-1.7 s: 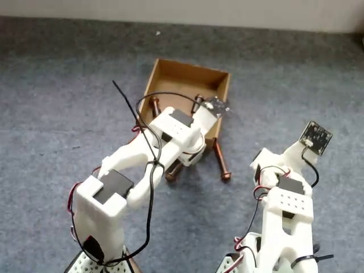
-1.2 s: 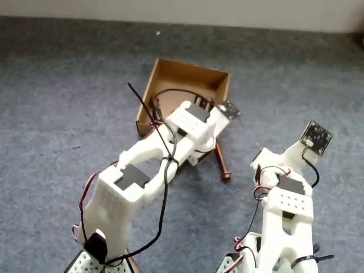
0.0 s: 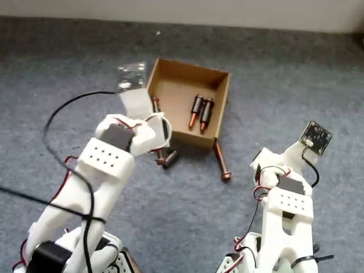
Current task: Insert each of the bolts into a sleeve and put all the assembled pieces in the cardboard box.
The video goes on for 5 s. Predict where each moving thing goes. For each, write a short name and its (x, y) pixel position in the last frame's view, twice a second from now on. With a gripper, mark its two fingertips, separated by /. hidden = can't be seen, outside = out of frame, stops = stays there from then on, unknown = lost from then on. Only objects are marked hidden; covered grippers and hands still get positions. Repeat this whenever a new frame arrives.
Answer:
short copper bolt: (159, 147) (153, 154) (146, 162) (144, 164) (144, 164) (144, 164) (153, 164) (165, 164) (166, 164) hidden hidden
left gripper: (154, 140)/(162, 141) (146, 138)/(153, 137) (137, 136)/(145, 134) (127, 137)/(138, 139) (123, 141)/(136, 149) (130, 146)/(136, 162) (143, 151)/(145, 170) (158, 155)/(159, 175) (160, 153)/(162, 173) (162, 148)/(165, 168) (166, 150)/(170, 169)

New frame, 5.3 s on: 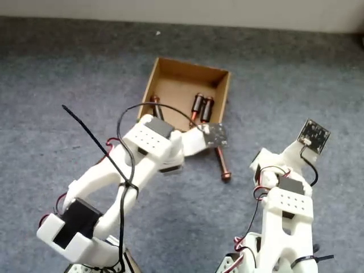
short copper bolt: hidden (174, 154) (176, 152) (175, 158) hidden hidden hidden hidden (163, 111) (161, 113) (156, 116)
black sleeve: hidden hidden hidden hidden hidden hidden hidden hidden (215, 151) (205, 153) (188, 155)
left gripper: (166, 146)/(171, 164) (166, 146)/(170, 165) (170, 147)/(173, 163) (170, 156)/(174, 166) (169, 157)/(173, 164) (166, 152)/(172, 159) (164, 146)/(170, 151) (163, 131)/(171, 135) (162, 116)/(172, 119) (158, 111)/(169, 113) (151, 114)/(164, 115)
right gripper: (265, 163)/(274, 167) (265, 163)/(274, 167) (265, 163)/(274, 167) (265, 163)/(274, 167) (262, 161)/(271, 166) (257, 159)/(267, 163) (249, 157)/(260, 160) (232, 154)/(243, 155) (214, 151)/(227, 151) (197, 151)/(210, 150) (179, 155)/(193, 151)

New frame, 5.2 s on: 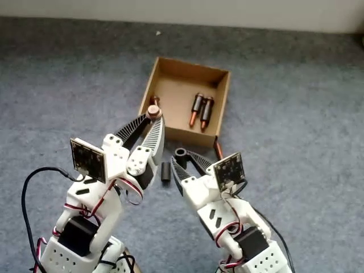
short copper bolt: (155, 118) (159, 121) (159, 125) (162, 130) (164, 132) (163, 132) (164, 134) (168, 141) (173, 150) (195, 145) (218, 141)
black sleeve: (181, 156) (168, 158) (168, 158) (168, 158) (168, 158) (168, 158) (168, 158) (170, 156) (173, 154) (195, 147) (217, 143)
left gripper: (148, 115)/(162, 115) (154, 118)/(166, 119) (154, 122)/(167, 125) (156, 126)/(169, 131) (158, 128)/(171, 133) (157, 128)/(170, 133) (158, 129)/(171, 135) (159, 135)/(176, 143) (159, 143)/(184, 155) (136, 145)/(158, 156) (111, 151)/(129, 160)
right gripper: (172, 156)/(187, 151) (161, 162)/(172, 150) (161, 162)/(172, 150) (161, 162)/(172, 150) (161, 162)/(172, 150) (161, 162)/(172, 150) (161, 162)/(172, 150) (163, 158)/(175, 148) (166, 152)/(180, 144) (187, 145)/(201, 141) (208, 140)/(224, 140)

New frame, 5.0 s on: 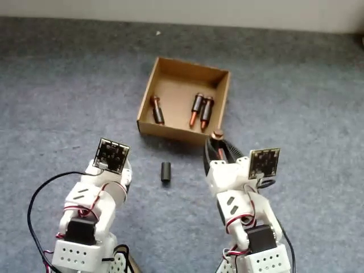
short copper bolt: (218, 141) (213, 142) (204, 127) (194, 105) (180, 111) (170, 117) (170, 117) hidden hidden (170, 117) (170, 117)
black sleeve: (217, 143) (213, 144) (204, 128) (194, 104) (181, 113) (171, 119) (171, 119) hidden hidden (171, 119) (171, 119)
left gripper: (111, 151)/(129, 160) (111, 154)/(128, 164) (108, 155)/(124, 165) (104, 156)/(120, 163) (104, 156)/(120, 163) (100, 156)/(117, 163) stops
right gripper: (208, 140)/(224, 140) (205, 142)/(219, 141) (196, 126)/(210, 124) (187, 103)/(201, 101) (188, 105)/(205, 104) (193, 118)/(210, 116) (179, 144)/(195, 140) (163, 163)/(179, 157) (158, 172)/(174, 166) (158, 176)/(173, 169) (160, 176)/(174, 170)

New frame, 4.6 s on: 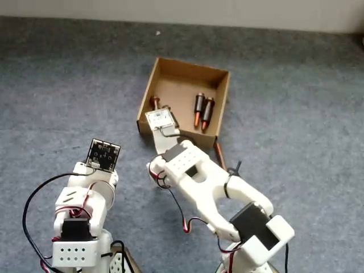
black sleeve: hidden hidden hidden hidden hidden (242, 154) (264, 156) (285, 157) (301, 160) (304, 161) (309, 164)
left gripper: (97, 156)/(115, 162) (97, 156)/(115, 162) (97, 156)/(115, 162) (97, 156)/(115, 162) (97, 156)/(115, 162) (97, 156)/(115, 162) (118, 148)/(135, 157) (140, 140)/(155, 151) (169, 135)/(179, 151) (204, 138)/(205, 159) (221, 146)/(216, 166)
right gripper: (158, 176)/(173, 170) (160, 176)/(175, 170) (161, 175)/(172, 171) (162, 176)/(173, 172) (198, 165)/(210, 166) (234, 154)/(248, 159) (256, 153)/(268, 161) (277, 153)/(287, 163) (294, 154)/(303, 166) (297, 155)/(305, 167) (302, 158)/(309, 170)

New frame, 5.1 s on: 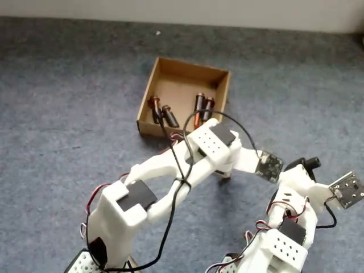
long copper bolt: (222, 161) (224, 160) (226, 158) (226, 162) hidden hidden hidden (140, 132) (143, 129) (147, 125) (150, 124)
black sleeve: (310, 164) (311, 164) (312, 164) (311, 164) (311, 164) (303, 161) (264, 149) (218, 147) (195, 147) (172, 147) (161, 152)
left gripper: (223, 147)/(217, 167) (224, 150)/(221, 166) (224, 155)/(225, 165) (223, 159)/(225, 168) (211, 163)/(212, 171) (182, 163)/(185, 171) (157, 149)/(164, 155) (136, 130)/(146, 133) (139, 127)/(150, 130) (143, 125)/(154, 127) (145, 124)/(157, 126)
right gripper: (303, 158)/(310, 171) (304, 159)/(311, 171) (305, 159)/(312, 171) (304, 159)/(311, 171) (304, 158)/(311, 170) (295, 156)/(304, 167) (256, 148)/(269, 153) (211, 149)/(225, 148) (188, 152)/(201, 146) (166, 154)/(178, 144) (154, 159)/(166, 146)

